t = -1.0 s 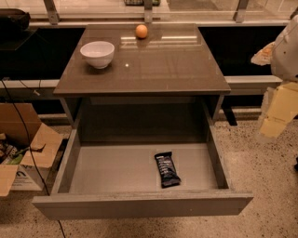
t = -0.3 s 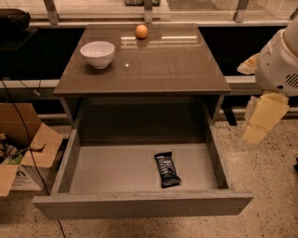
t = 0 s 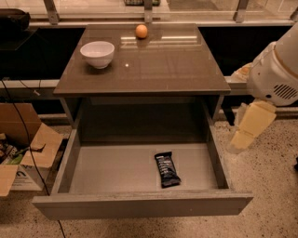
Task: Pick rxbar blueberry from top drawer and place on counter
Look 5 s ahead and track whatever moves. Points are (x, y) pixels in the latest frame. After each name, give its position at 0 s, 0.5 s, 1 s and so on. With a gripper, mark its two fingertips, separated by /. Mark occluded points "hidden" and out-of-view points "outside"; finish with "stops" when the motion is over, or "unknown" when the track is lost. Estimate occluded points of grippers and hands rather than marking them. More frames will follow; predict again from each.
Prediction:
robot gripper with yellow fingers: (231, 151)/(231, 77) (211, 155)/(217, 88) (203, 155)/(211, 92) (195, 156)/(206, 96) (181, 160)/(194, 106) (173, 167)/(187, 116) (171, 171)/(183, 122) (166, 174)/(179, 127) (161, 178)/(175, 132) (158, 180)/(173, 136) (159, 184)/(177, 141)

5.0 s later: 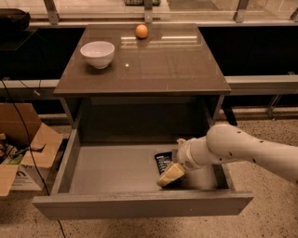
dark blue RXBAR snack bar: (168, 170) (168, 170) (168, 168) (167, 163) (163, 154) (158, 144) (153, 134) (150, 124) (149, 119) (151, 99) (155, 78)
robot gripper with yellow fingers: (159, 184)/(177, 141) (162, 186)/(183, 148) (162, 183)/(180, 152) (165, 174)/(177, 157) (163, 165)/(172, 151) (158, 154)/(166, 141) (153, 144)/(160, 131) (151, 135)/(158, 121) (149, 129)/(156, 116) (153, 111)/(159, 97) (158, 90)/(164, 76)

